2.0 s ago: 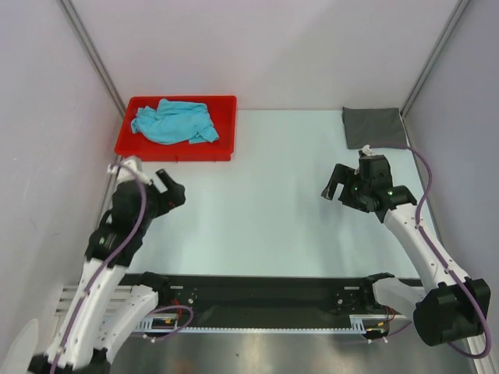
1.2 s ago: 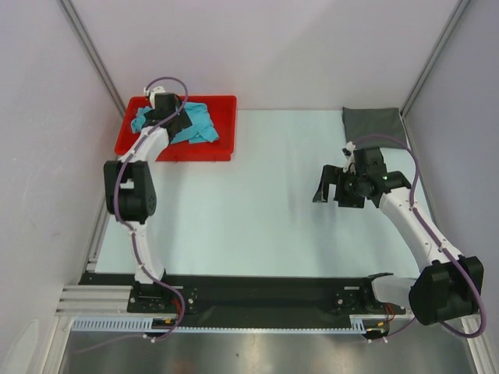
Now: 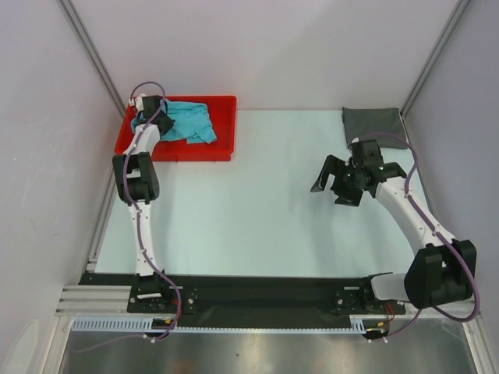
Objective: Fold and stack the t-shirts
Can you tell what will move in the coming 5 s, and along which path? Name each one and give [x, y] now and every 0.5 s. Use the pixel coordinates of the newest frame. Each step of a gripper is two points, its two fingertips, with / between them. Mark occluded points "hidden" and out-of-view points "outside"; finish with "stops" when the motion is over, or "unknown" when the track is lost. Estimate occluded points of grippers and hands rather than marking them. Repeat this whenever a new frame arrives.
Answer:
turquoise t-shirt: [175, 122] [184, 107] [222, 158] [232, 181] [241, 205] [248, 212] [251, 207] [255, 201] [268, 173] [269, 146] [277, 144]
robot's left gripper: [171, 126]/[171, 126] [181, 71]/[181, 71] [186, 106]/[196, 101] [184, 200]/[201, 194] [206, 231]/[217, 226] [208, 242]/[220, 237] [205, 234]/[205, 234] [185, 185]/[185, 185] [160, 132]/[160, 132] [167, 99]/[167, 99] [129, 116]/[129, 116]
robot's right gripper: [312, 190]/[335, 201] [317, 194]/[340, 202] [311, 206]/[333, 213] [281, 224]/[300, 229] [277, 232]/[288, 237] [275, 236]/[283, 240] [288, 240]/[288, 240] [343, 170]/[343, 170] [377, 111]/[377, 111] [395, 80]/[395, 80] [427, 102]/[427, 102]

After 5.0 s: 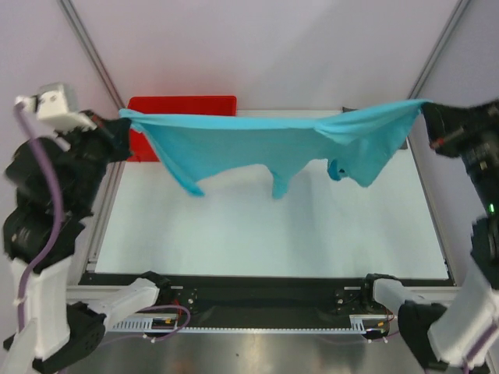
turquoise t-shirt: [277, 144] [286, 196] [288, 216] [284, 208] [281, 199] [281, 199] [281, 199] [279, 200] [272, 201] stops
robot's left gripper: [129, 116]/[129, 116] [147, 134]/[147, 134] [194, 140]/[194, 140] [197, 137]/[197, 137] [179, 164]/[197, 163] [176, 206]/[190, 201] [183, 234]/[191, 228] [186, 232]/[187, 232] [165, 221]/[165, 221] stops
robot's right gripper: [428, 102]/[428, 102] [438, 127]/[438, 127] [371, 106]/[371, 106] [355, 113]/[355, 113] [348, 152]/[360, 159] [342, 222]/[351, 228] [340, 232]/[346, 237] [340, 231]/[347, 237] [330, 246]/[341, 254] [333, 256]/[340, 260] [332, 253]/[341, 258]

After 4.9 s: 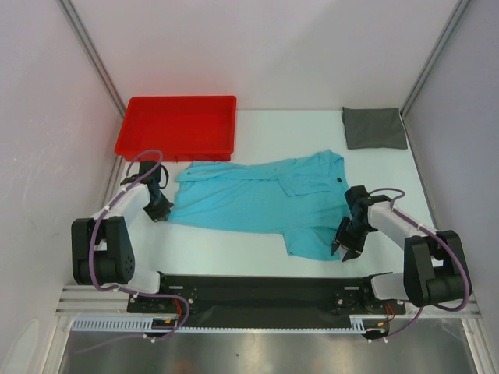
turquoise t-shirt: [270, 201] [270, 201] [270, 193] [271, 174] [283, 152] [293, 131] [283, 120] [273, 184] [262, 225] [261, 219] [261, 211]
robot's left gripper: [164, 219]/[164, 219] [165, 220]/[165, 220] [166, 220]/[166, 220] [160, 176]/[160, 176] [167, 112]/[167, 112] [165, 65]/[165, 65] [117, 61]/[117, 61] [37, 86]/[37, 86] [164, 136]/[164, 136] [179, 160]/[179, 160] [177, 148]/[177, 148]
robot's right gripper: [333, 254]/[342, 259] [333, 255]/[339, 258] [339, 248]/[339, 248] [355, 179]/[355, 179] [403, 100]/[403, 100] [425, 45]/[425, 45] [474, 50]/[474, 50] outside [372, 120]/[372, 120] [346, 144]/[346, 144] [345, 120]/[345, 120]

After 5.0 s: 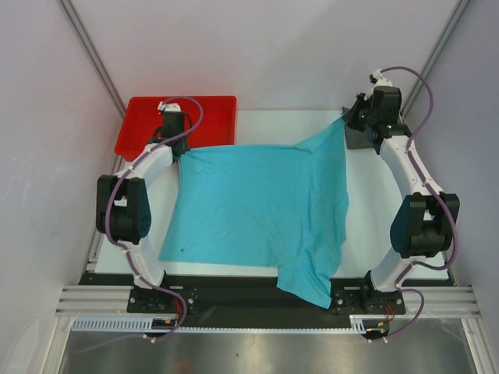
turquoise t-shirt: [261, 210] [263, 189] [265, 168] [259, 206] [262, 216] [263, 214] [263, 220] [263, 224] stops
robot's left gripper: [176, 147]/[176, 147] [133, 80]/[133, 80] [35, 68]/[35, 68] [131, 100]/[131, 100] [178, 164]/[178, 164] [180, 156]/[180, 156] [180, 166]/[180, 166] [178, 179]/[178, 179] [179, 188]/[179, 188] [179, 193]/[179, 193] [179, 194]/[179, 194]
robot's right gripper: [346, 117]/[346, 117] [397, 79]/[397, 79] [485, 90]/[485, 90] [388, 88]/[388, 88] [340, 140]/[340, 140] [336, 136]/[336, 136] [343, 155]/[343, 155] [348, 183]/[348, 183] [348, 192]/[348, 192] [348, 195]/[348, 195] [347, 202]/[347, 202]

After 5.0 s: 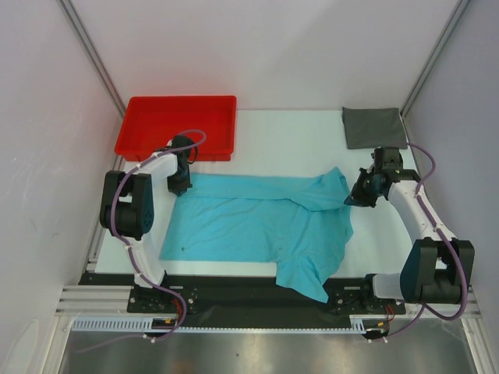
robot's left gripper: [179, 194]/[179, 194] [179, 195]/[179, 195] [179, 195]/[179, 195] [179, 195]/[179, 195] [172, 193]/[181, 192] [192, 171]/[192, 171] [198, 181]/[199, 181] [199, 180]/[199, 180] [199, 181]/[199, 181] [199, 180]/[199, 180] [194, 181]/[200, 179]
robot's right gripper: [346, 202]/[346, 202] [342, 212]/[342, 212] [341, 215]/[341, 215] [335, 228]/[335, 228] [338, 228]/[342, 232] [338, 181]/[347, 190] [334, 173]/[343, 184] [334, 173]/[341, 184] [340, 184]/[340, 184] [349, 178]/[349, 178] [356, 179]/[362, 187]

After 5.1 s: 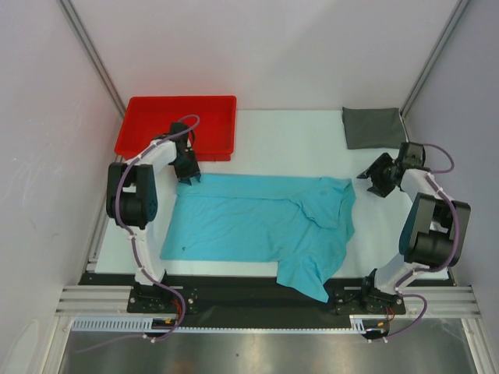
robot's left gripper: [191, 183]/[199, 181] [224, 186]/[229, 185] [257, 207]/[263, 207] [253, 209]/[258, 210] [260, 214]/[265, 215] [279, 210]/[283, 210] [283, 209]/[288, 209] [285, 208]/[290, 208] [300, 204]/[304, 203] [316, 196]/[319, 196] [308, 205]/[312, 206]
robot's right gripper: [358, 177]/[368, 189] [326, 196]/[340, 204] [312, 218]/[327, 223] [304, 213]/[318, 214] [312, 205]/[315, 205] [320, 191]/[321, 191] [310, 214]/[320, 214] [317, 198]/[318, 198] [322, 188]/[333, 189] [332, 200]/[343, 205] [330, 212]/[341, 218]

